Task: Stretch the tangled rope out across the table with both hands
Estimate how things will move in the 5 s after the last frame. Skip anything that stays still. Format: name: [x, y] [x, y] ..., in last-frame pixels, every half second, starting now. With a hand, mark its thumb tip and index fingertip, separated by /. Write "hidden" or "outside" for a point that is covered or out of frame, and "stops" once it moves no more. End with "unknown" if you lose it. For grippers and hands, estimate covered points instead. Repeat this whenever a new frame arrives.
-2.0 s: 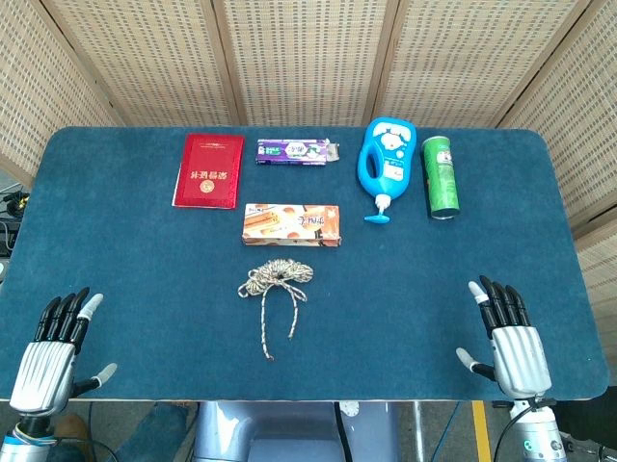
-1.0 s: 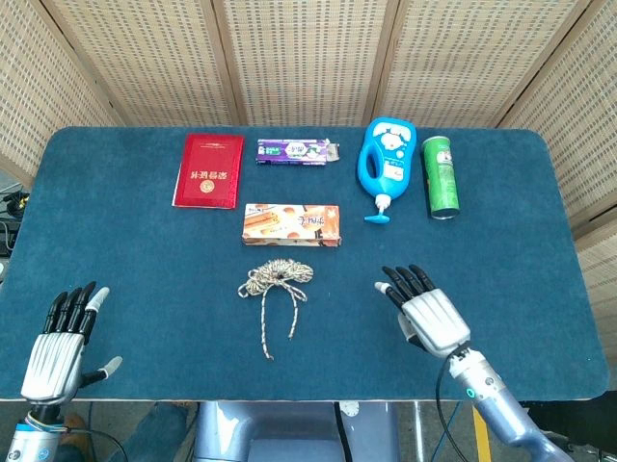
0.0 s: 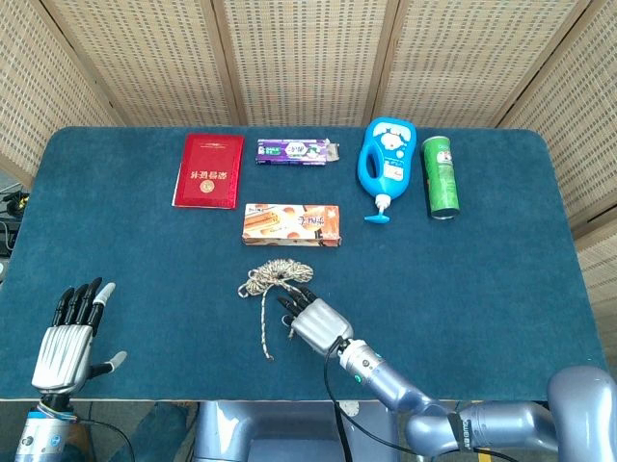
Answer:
left robot hand: [125, 353]/[114, 284] [123, 352]/[112, 284] [125, 353]/[113, 284] [126, 354]/[115, 285] [127, 354]/[116, 286] [127, 354]/[117, 286] [127, 354]/[118, 286] [127, 354]/[118, 286] [129, 355]/[121, 286] [139, 351]/[137, 286] [195, 341]/[219, 306]
right robot hand: [293, 331]/[284, 320] [289, 334]/[281, 325] [289, 334]/[282, 327] [312, 319]/[306, 310] [327, 313]/[318, 298] [329, 315]/[319, 296] [327, 316]/[320, 297] [328, 315]/[324, 299] [329, 313]/[325, 301] [326, 311]/[322, 299] [326, 308]/[322, 297]

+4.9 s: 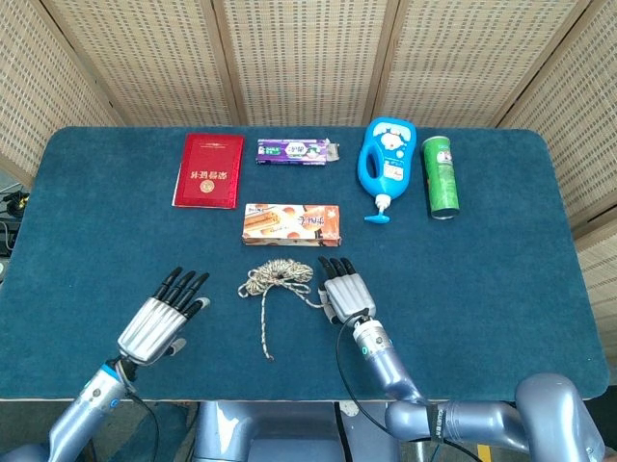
left robot hand: [184, 341]/[208, 301] [241, 342]/[260, 324] [258, 342]/[275, 328] [269, 347]/[285, 334] [272, 350]/[286, 338] [273, 351]/[284, 340] [271, 348]/[283, 337] [224, 324]/[236, 311] [173, 304]/[180, 290] [129, 286]/[134, 274] [117, 286]/[122, 274]
right robot hand: [326, 308]/[322, 297] [326, 308]/[322, 297] [324, 309]/[321, 298] [324, 309]/[320, 298] [324, 309]/[320, 299] [324, 310]/[320, 299] [323, 311]/[320, 300] [333, 301]/[328, 291] [353, 289]/[350, 278] [380, 274]/[377, 263] [390, 271]/[387, 261]

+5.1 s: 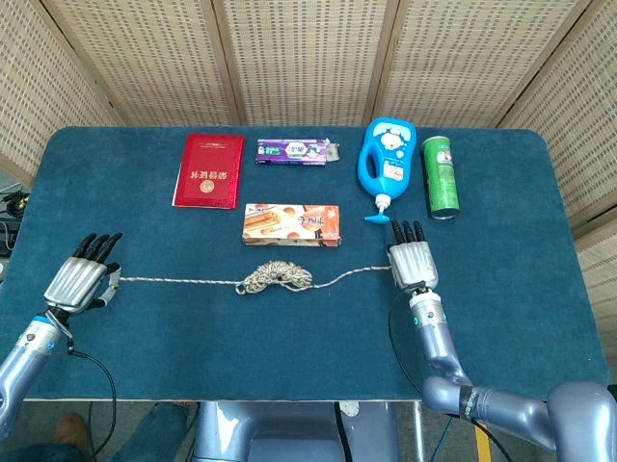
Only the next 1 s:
left robot hand: [115, 286]/[120, 274] [108, 297]/[102, 228] [98, 327]/[70, 256]
right robot hand: [392, 270]/[389, 261] [394, 282]/[388, 220] [432, 313]/[436, 249]

